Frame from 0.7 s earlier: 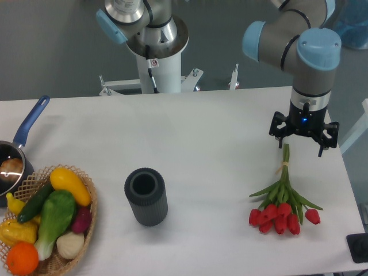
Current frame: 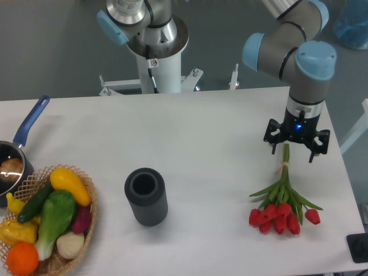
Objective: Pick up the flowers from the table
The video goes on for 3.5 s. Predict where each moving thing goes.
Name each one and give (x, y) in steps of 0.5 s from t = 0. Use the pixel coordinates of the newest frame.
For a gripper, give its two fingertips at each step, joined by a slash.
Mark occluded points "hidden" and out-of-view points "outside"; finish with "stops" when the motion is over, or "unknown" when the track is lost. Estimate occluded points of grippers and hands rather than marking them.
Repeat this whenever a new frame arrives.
red tulip bouquet: (285, 200) (285, 200) (284, 200) (284, 200) (283, 201) (283, 199) (283, 195) (285, 192)
gripper: (307, 160)/(274, 152) (303, 166)/(271, 160) (306, 181)/(274, 176) (307, 188)/(276, 183) (304, 194)/(273, 187) (285, 197)/(274, 194) (288, 187)/(288, 187) (290, 183)/(290, 183)

